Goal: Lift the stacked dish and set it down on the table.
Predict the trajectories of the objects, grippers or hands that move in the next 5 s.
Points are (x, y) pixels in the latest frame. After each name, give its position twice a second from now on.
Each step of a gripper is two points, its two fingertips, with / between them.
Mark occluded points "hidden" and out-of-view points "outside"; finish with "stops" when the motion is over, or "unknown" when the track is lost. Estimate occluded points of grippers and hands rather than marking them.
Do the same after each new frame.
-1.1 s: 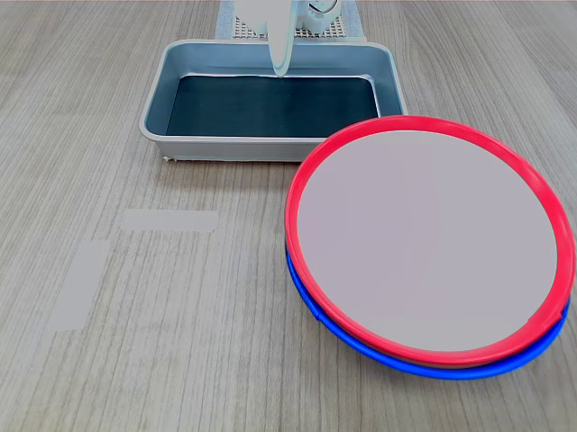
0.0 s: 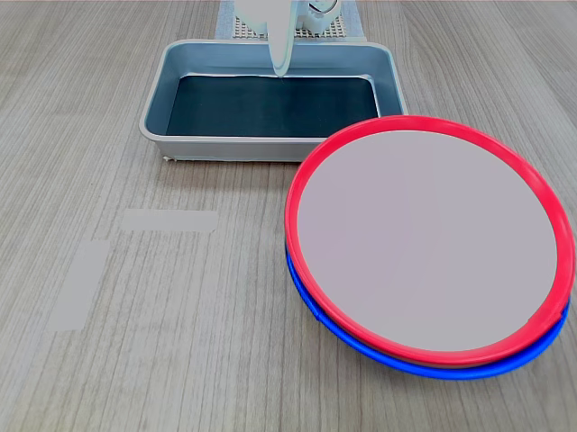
red-rimmed white bowl: (429, 241) (429, 241) (429, 241) (429, 241) (429, 241) (449, 233) (464, 212) (369, 214) (247, 223) (125, 232) (127, 245)
blue-rimmed white bowl: (428, 266) (428, 266) (428, 266) (428, 266) (428, 266) (444, 255) (439, 269) stops
white robot gripper: (280, 76)/(279, 68) (281, 64)/(280, 56) (291, 60)/(295, 54) (334, 87)/(365, 90) (364, 123)/(395, 127) (371, 141)/(390, 142) (376, 125)/(393, 124) (309, 125)/(320, 124) (225, 131)/(227, 130) (141, 137)/(133, 137) (143, 153)/(136, 154)

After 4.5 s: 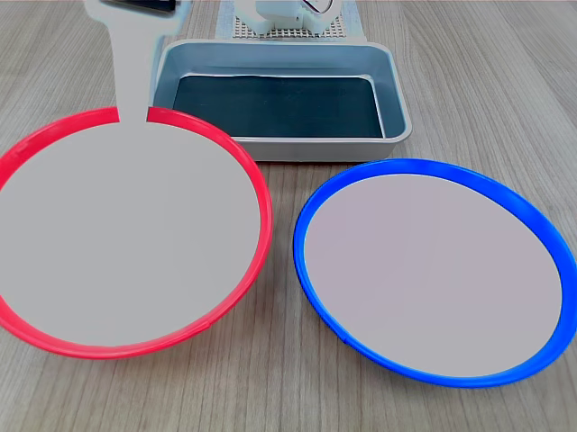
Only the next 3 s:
red-rimmed white bowl: (125, 232) (127, 245) (129, 252) stops
white robot gripper: (141, 137)/(133, 137) (143, 153)/(136, 154) (149, 164)/(142, 167) (172, 127)/(167, 128) (217, 69)/(214, 62) (262, 73)/(260, 65) (289, 75)/(288, 67)

